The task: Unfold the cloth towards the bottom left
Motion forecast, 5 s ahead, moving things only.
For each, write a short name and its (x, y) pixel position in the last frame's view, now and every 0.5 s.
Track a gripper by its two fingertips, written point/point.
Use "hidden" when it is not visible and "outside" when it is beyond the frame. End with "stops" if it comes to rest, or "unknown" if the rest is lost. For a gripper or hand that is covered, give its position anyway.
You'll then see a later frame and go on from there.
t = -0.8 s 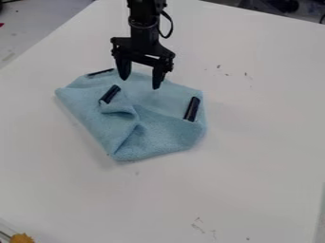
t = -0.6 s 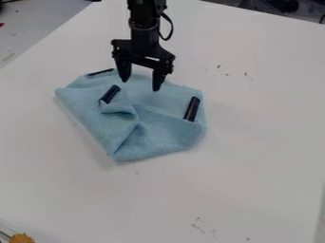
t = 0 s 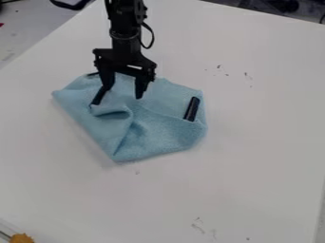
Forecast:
black robot gripper: (108, 90)/(138, 99) (93, 79)/(125, 88) (79, 85)/(111, 93) (79, 92)/(110, 99) (89, 95)/(106, 99) (95, 97)/(101, 99) (95, 98)/(102, 99) (95, 98)/(103, 100) (95, 98)/(104, 101) (91, 99)/(96, 100) (59, 94)/(64, 95)

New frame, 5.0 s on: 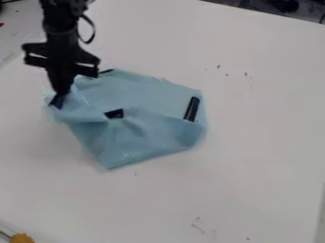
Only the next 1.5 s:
light blue cloth with black corner tabs: (127, 116) (117, 118) (111, 122) (104, 126)
black robot gripper: (59, 94)/(64, 95) (27, 120)/(33, 121) outside outside

